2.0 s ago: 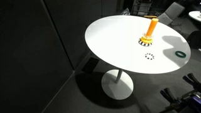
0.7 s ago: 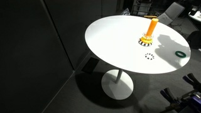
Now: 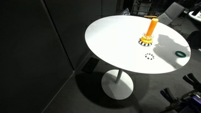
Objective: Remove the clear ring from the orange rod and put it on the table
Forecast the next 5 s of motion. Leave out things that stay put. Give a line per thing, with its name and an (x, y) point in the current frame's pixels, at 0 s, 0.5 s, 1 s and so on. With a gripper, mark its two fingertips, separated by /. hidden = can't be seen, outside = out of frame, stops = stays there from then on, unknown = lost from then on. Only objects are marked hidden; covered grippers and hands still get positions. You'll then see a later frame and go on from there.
gripper: (193, 16)/(183, 18) (193, 16)/(183, 18) (179, 20)/(170, 22) (167, 24)/(158, 26) (161, 28)/(152, 31) (158, 31)/(151, 34) (158, 33)/(151, 37) (157, 34)/(149, 38) (155, 34)/(148, 38) (154, 34)/(146, 38) (153, 33)/(146, 37)

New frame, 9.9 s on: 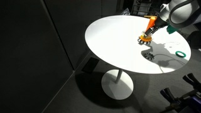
clear ring: (147, 34) (147, 32) (148, 25) (149, 16) (149, 14) (148, 22) (148, 34) (152, 45) (153, 51) stops
gripper: (151, 34)/(144, 37) (151, 33)/(144, 36) (153, 26)/(146, 29) (157, 15)/(149, 19) (157, 13)/(149, 16) (156, 23)/(148, 26) (156, 34)/(149, 38) (158, 41)/(151, 45) (166, 44)/(158, 49) (170, 43)/(161, 48) (171, 39)/(163, 44)

